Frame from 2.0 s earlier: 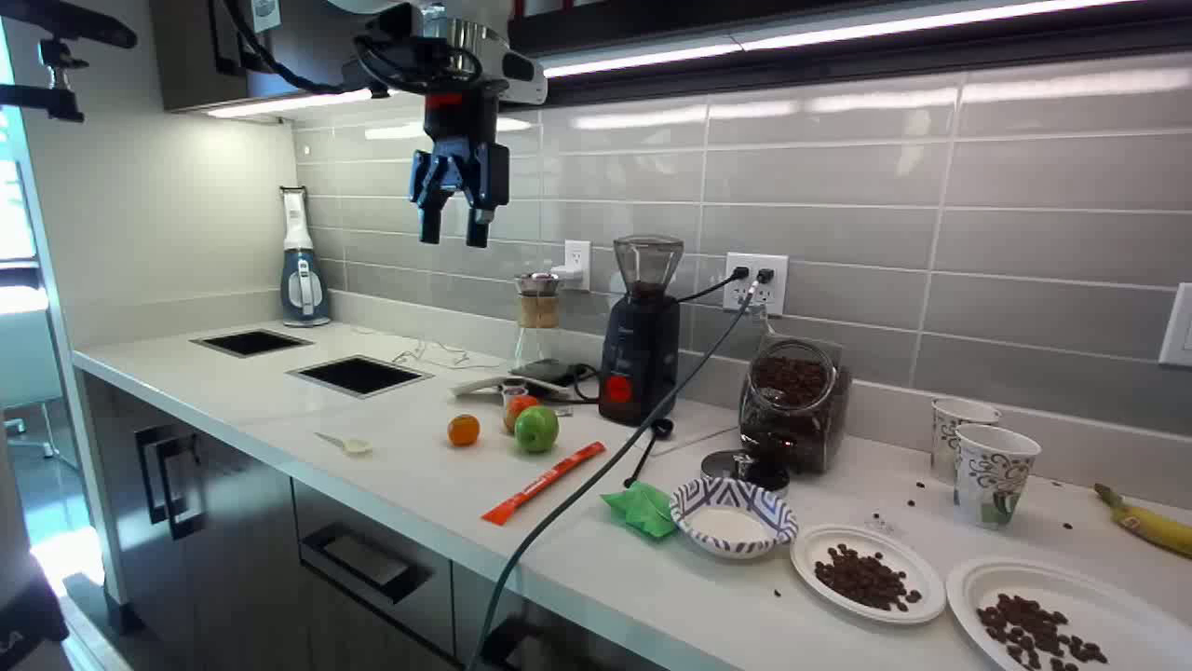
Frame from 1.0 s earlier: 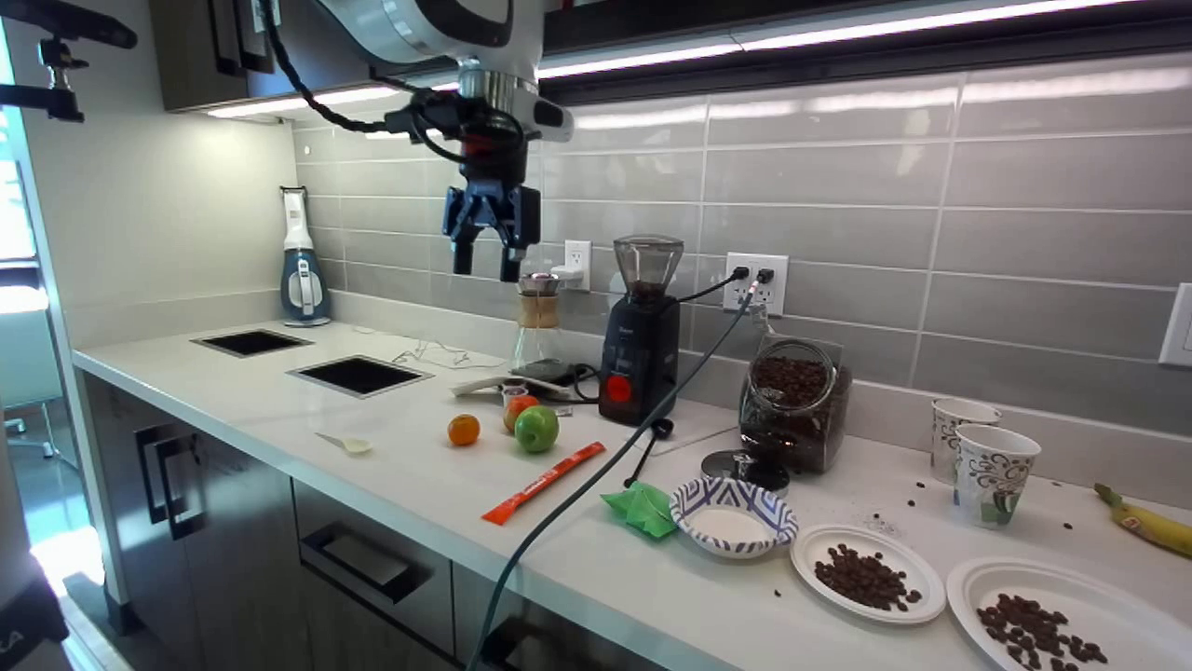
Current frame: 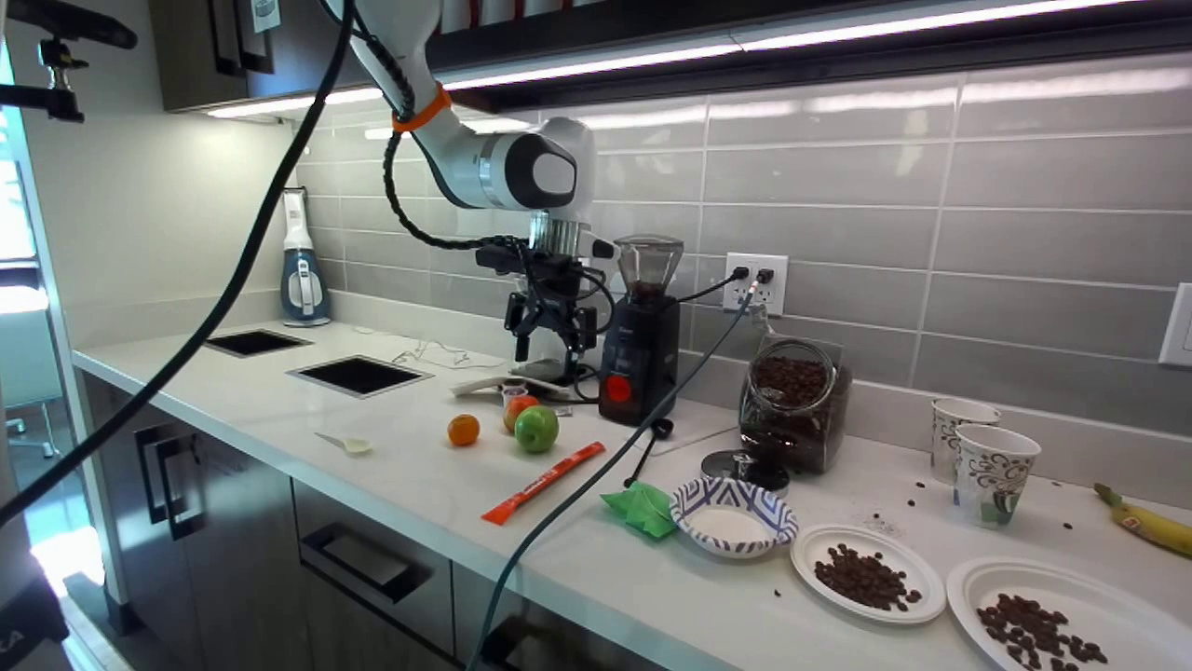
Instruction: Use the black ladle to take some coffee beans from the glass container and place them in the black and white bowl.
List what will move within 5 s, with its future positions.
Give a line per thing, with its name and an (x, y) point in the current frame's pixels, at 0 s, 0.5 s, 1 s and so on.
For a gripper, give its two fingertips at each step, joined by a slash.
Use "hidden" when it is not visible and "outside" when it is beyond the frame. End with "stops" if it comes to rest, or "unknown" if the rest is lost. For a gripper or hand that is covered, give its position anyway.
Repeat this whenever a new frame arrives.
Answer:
gripper: (570, 375)/(525, 362) (590, 378)/(546, 367) (620, 393)/(576, 386) (647, 409)/(603, 406) (655, 423)/(613, 421) (661, 436)/(619, 434) (659, 438)/(618, 435) (655, 439)/(621, 436) (654, 438)/(627, 436) (669, 443)/(628, 438) (656, 444)/(614, 435)

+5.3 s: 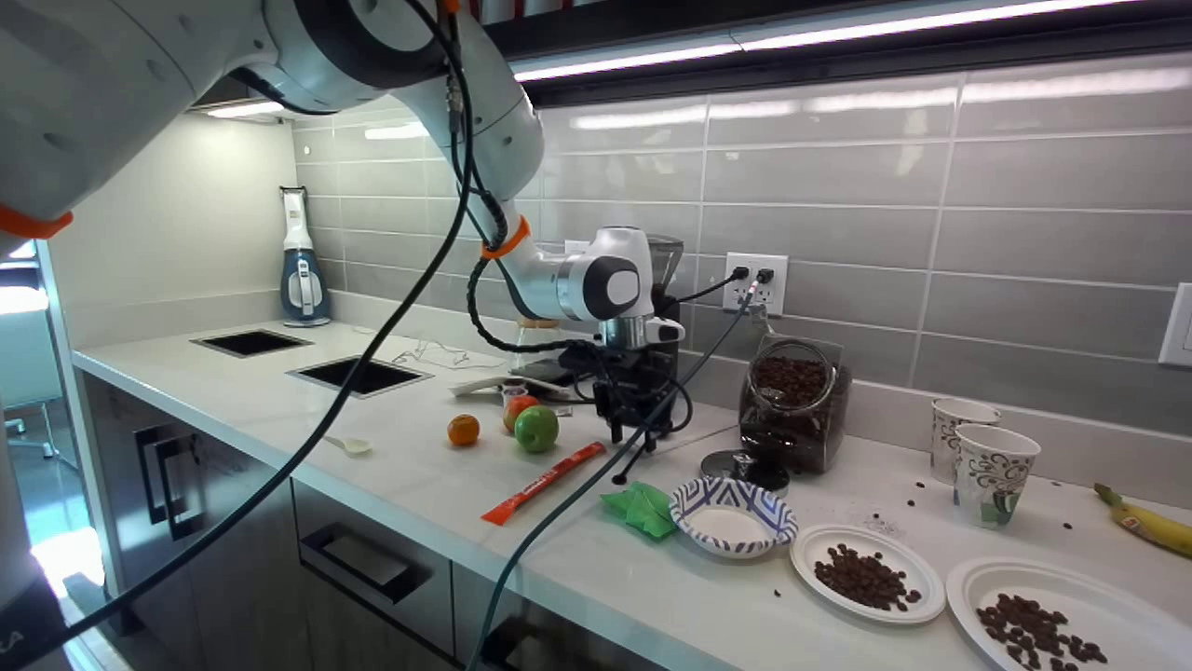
black ladle: (644, 449) (635, 441) (626, 434) (616, 421) (602, 397) (588, 373) (606, 335) (631, 317) (635, 315) (683, 328) (748, 346)
gripper: (652, 448)/(619, 440) (642, 451)/(634, 449) (639, 449)/(635, 448) (605, 427)/(601, 426) (579, 405)/(575, 404) (574, 381)/(569, 380) (604, 346)/(599, 346) (642, 321)/(637, 321) (639, 323)/(634, 323) (708, 326)/(703, 327) (781, 348)/(774, 350)

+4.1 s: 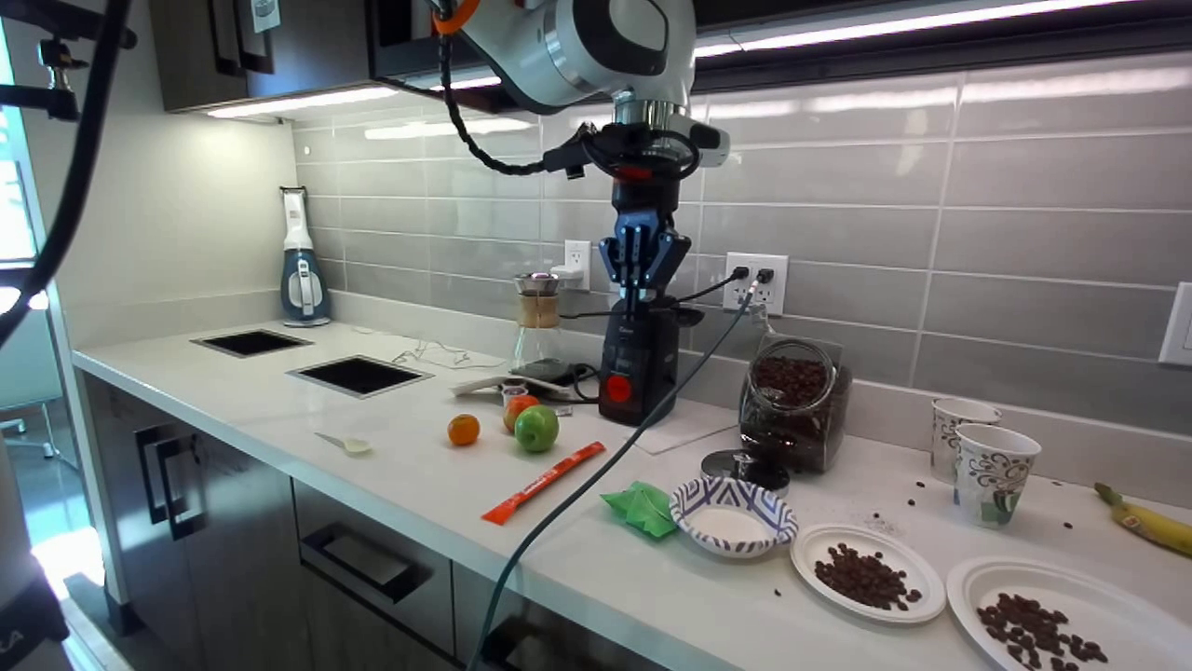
black ladle: (635, 315) (700, 333) (765, 351) (782, 359) (785, 378) (790, 386) (795, 389) (800, 391) (798, 394) stops
gripper: (641, 322)/(637, 322) (735, 334)/(728, 336) (786, 352)/(780, 355) (791, 359)/(785, 362) (790, 387)/(783, 389) (796, 389)/(790, 391) (808, 394)/(802, 396) (821, 385)/(816, 388) (808, 386)/(803, 389) (818, 384)/(814, 388) (819, 395)/(814, 399)

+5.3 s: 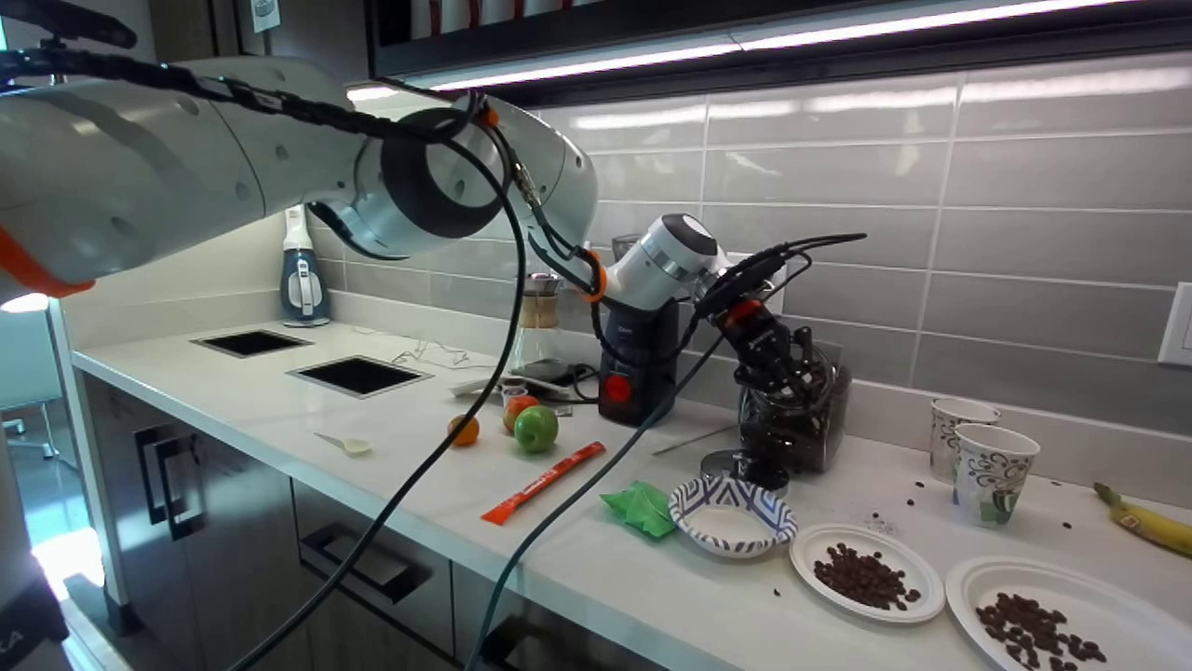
black ladle: (803, 404) (792, 408) (781, 411) (774, 408) (773, 408) (770, 408) (766, 403) (759, 392) (758, 383) (755, 376) (748, 373)
small portion of coffee beans: hidden hidden (800, 395) (797, 395) (797, 395) (795, 395) (791, 392) (788, 384) (787, 377) (785, 371) (779, 370)
gripper: (817, 400)/(812, 404) (808, 405)/(802, 408) (788, 406)/(782, 408) (779, 406)/(773, 408) (777, 407)/(772, 408) (774, 407)/(769, 408) (766, 405)/(760, 405) (765, 395)/(760, 395) (766, 385)/(761, 385) (762, 382)/(757, 382) (749, 381)/(744, 382)

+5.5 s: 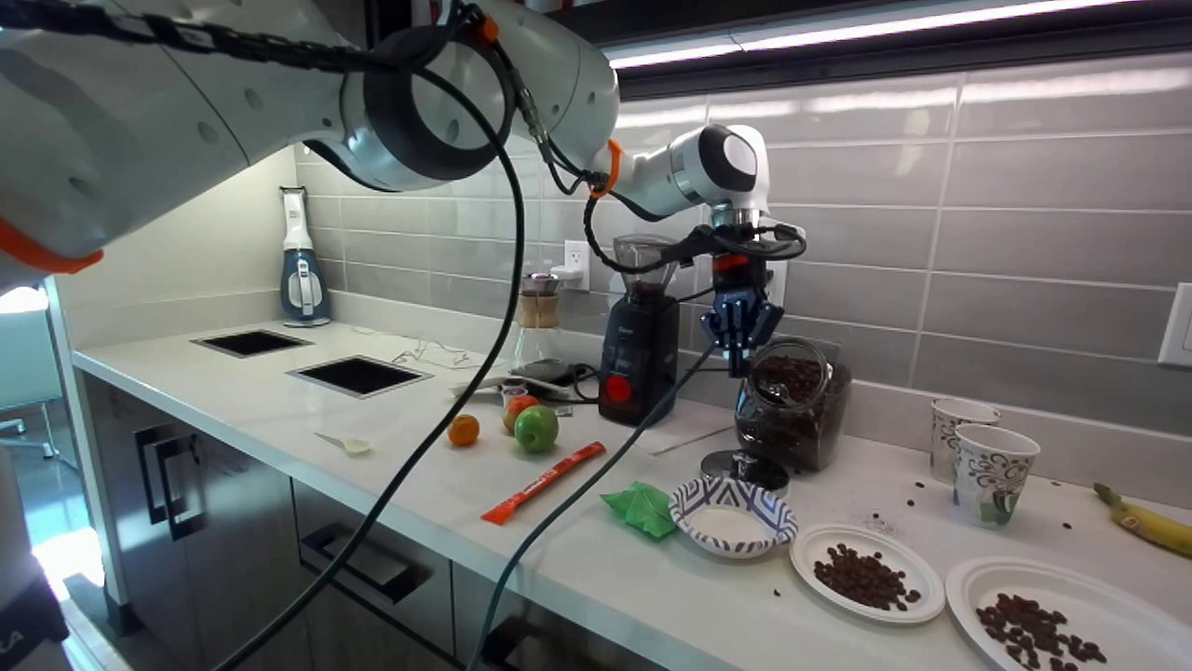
black ladle: (741, 371) (729, 372) (716, 372) (701, 378) (677, 405) (649, 421) (641, 425) (655, 423) (668, 425) (679, 425) (679, 418)
small portion of coffee beans: (773, 369) (763, 371) (753, 373) (741, 381) (720, 411) (699, 434) (696, 444) (707, 441) (720, 441) (735, 441) (733, 435)
gripper: (746, 377)/(741, 377) (736, 371)/(731, 372) (710, 378)/(706, 379) (699, 380)/(696, 380) (666, 412)/(664, 411) (628, 435)/(627, 434) (628, 429)/(626, 429) (643, 423)/(641, 425) (657, 425)/(654, 428) (677, 426)/(674, 429) (670, 416)/(667, 421)

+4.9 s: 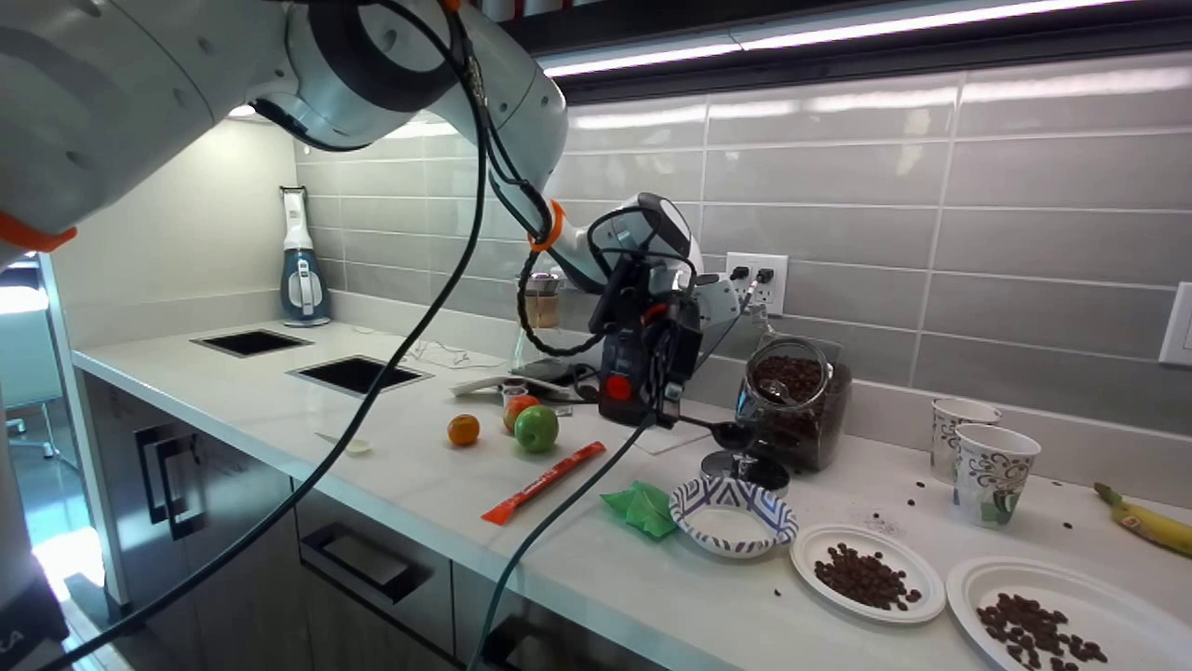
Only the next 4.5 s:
black ladle: (678, 419) (683, 412) (689, 403) (683, 389) (686, 382) (691, 378) (690, 366) (688, 355) (689, 343) (696, 329)
small portion of coffee beans: (732, 436) (737, 431) (743, 423) (738, 426) (731, 536) stops
gripper: (672, 418)/(668, 422) (673, 409)/(670, 414) (685, 402)/(682, 408) (675, 384)/(672, 391) (677, 377)/(674, 384) (684, 371)/(681, 378) (685, 359)/(682, 366) (683, 343)/(680, 350) (680, 329)/(677, 337) (685, 310)/(682, 317)

